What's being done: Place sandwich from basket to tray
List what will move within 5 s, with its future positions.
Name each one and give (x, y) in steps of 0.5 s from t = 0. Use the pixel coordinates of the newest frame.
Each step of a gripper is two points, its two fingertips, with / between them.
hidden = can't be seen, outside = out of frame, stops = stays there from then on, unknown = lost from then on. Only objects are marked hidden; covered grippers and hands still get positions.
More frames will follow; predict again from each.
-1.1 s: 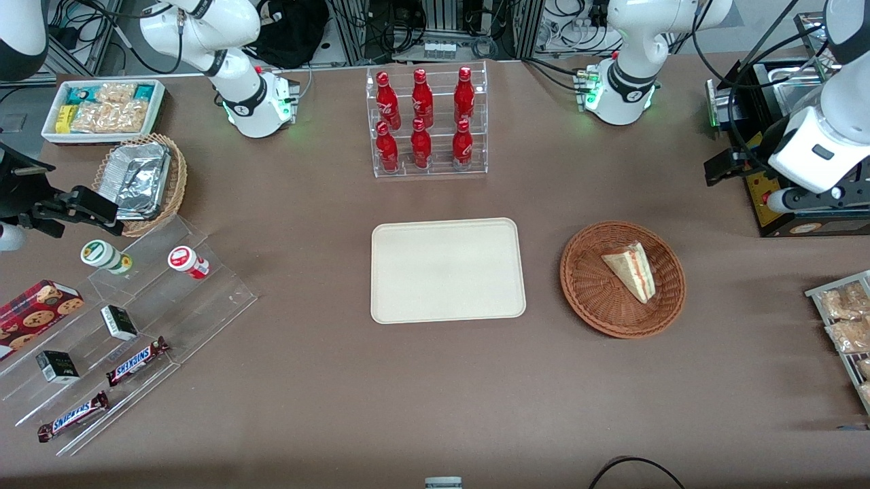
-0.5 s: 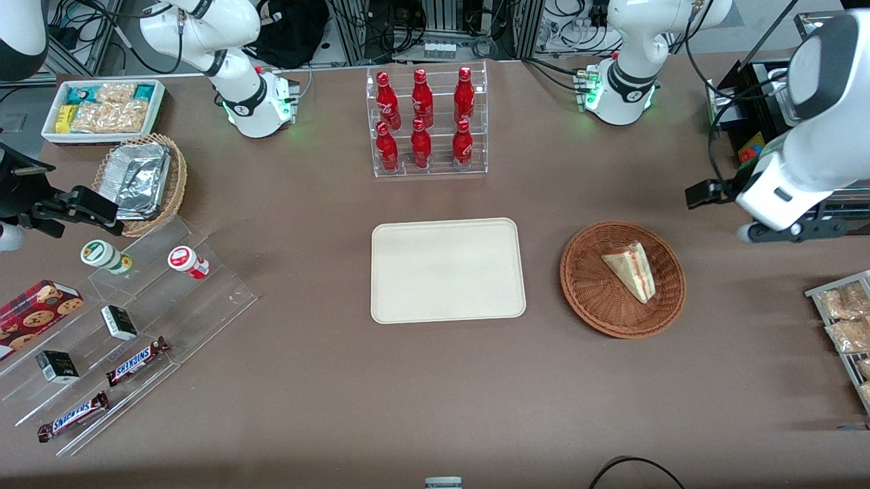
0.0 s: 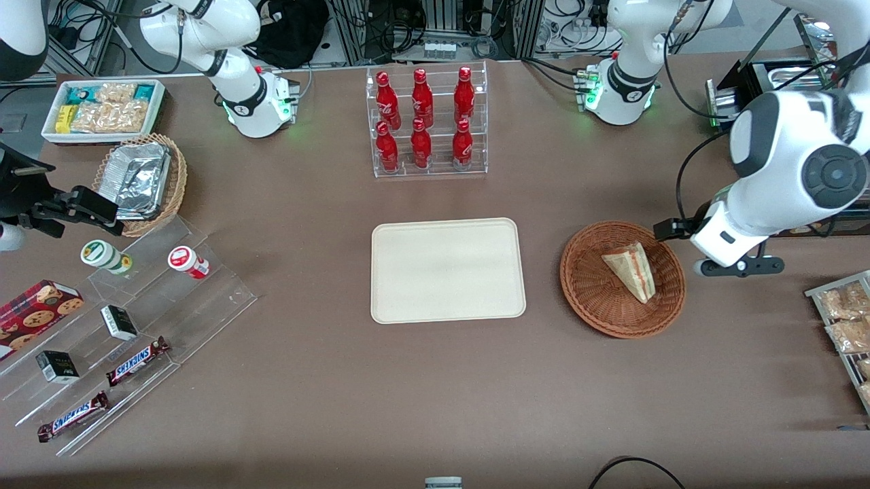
triangular sandwich: (631, 270) (631, 270) (631, 270) (631, 270) (631, 270) (626, 266) (596, 259) (539, 266) (496, 269) (458, 272) (446, 273)
gripper: (663, 237)/(709, 234) (644, 257)/(685, 251) (627, 260)/(661, 245) (625, 266)/(653, 244) (620, 267)/(644, 246) (629, 253)/(636, 247) (608, 239)/(614, 237) (542, 243)/(548, 242) (484, 250)/(489, 249) (448, 255)/(454, 253) (443, 258)/(448, 257)

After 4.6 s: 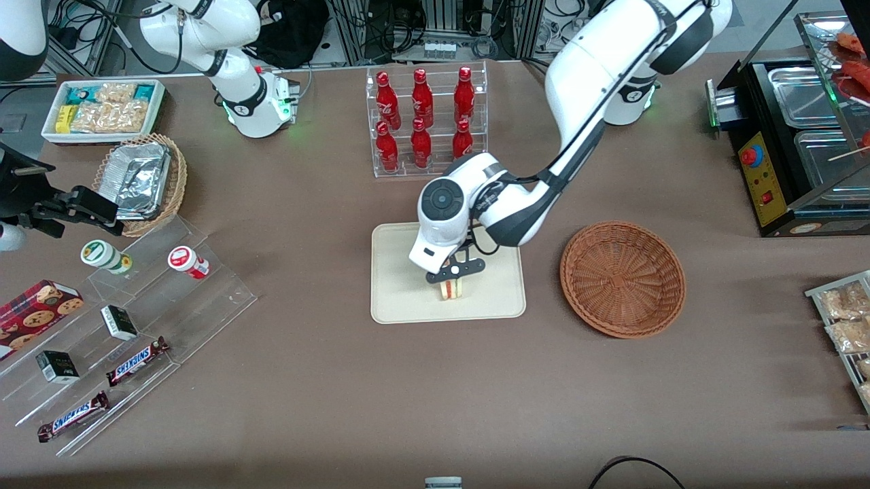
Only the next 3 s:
gripper: (446, 255)/(452, 254) (442, 259)/(448, 257) (428, 261)/(459, 252) (464, 254)/(506, 245) (547, 261)/(592, 253) (617, 246)/(665, 240) (660, 218)/(710, 215)

